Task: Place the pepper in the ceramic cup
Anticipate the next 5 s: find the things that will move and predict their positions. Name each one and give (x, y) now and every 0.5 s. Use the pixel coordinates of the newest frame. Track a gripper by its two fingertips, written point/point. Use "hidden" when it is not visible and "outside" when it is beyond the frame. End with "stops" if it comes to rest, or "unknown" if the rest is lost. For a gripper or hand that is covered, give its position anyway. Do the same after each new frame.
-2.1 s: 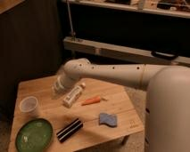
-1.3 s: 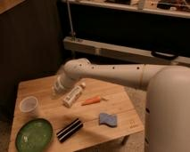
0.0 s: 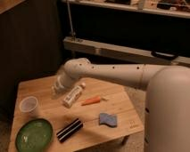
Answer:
robot's right gripper: (52, 96)/(55, 96) (66, 92)/(68, 92) (89, 88)/(95, 89) (95, 80)/(110, 78) (98, 80)/(110, 74) (98, 90)/(107, 79) (104, 102)/(108, 86) (98, 101)/(101, 84) (93, 104)/(92, 88) (91, 108)/(88, 93) (90, 108)/(86, 94)

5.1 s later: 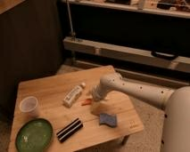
orange carrot-shaped pepper: (93, 101) (93, 101) (93, 101) (93, 101) (93, 101) (93, 101) (91, 98) (80, 93) (53, 95) (31, 94) (20, 95)
robot's right gripper: (90, 108)/(86, 94) (89, 107)/(85, 93) (89, 107)/(85, 94) (88, 107)/(84, 96) (87, 108)/(84, 97) (86, 105)/(84, 98) (84, 102)/(82, 95) (74, 96)/(72, 89) (46, 98)/(45, 95) (21, 94)/(19, 91) (12, 96)/(10, 92)

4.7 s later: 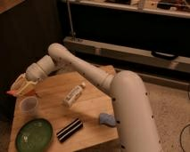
orange carrot-shaped pepper: (23, 93) (19, 97) (12, 105) (16, 102) (20, 98) (21, 97) (19, 99) stops
robot's right gripper: (15, 94)/(13, 90) (11, 98)/(8, 95) (4, 107)/(2, 104) (1, 107)/outside (13, 95)/(11, 92) (13, 97)/(12, 94) (11, 98)/(9, 95) stops

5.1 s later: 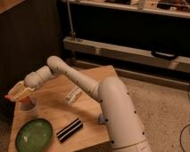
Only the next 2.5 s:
orange carrot-shaped pepper: (19, 99) (19, 99) (19, 100) (27, 106) (30, 105) (30, 105)
robot's right gripper: (11, 98)/(9, 95) (13, 101)/(7, 93) (17, 105)/(6, 88) stops

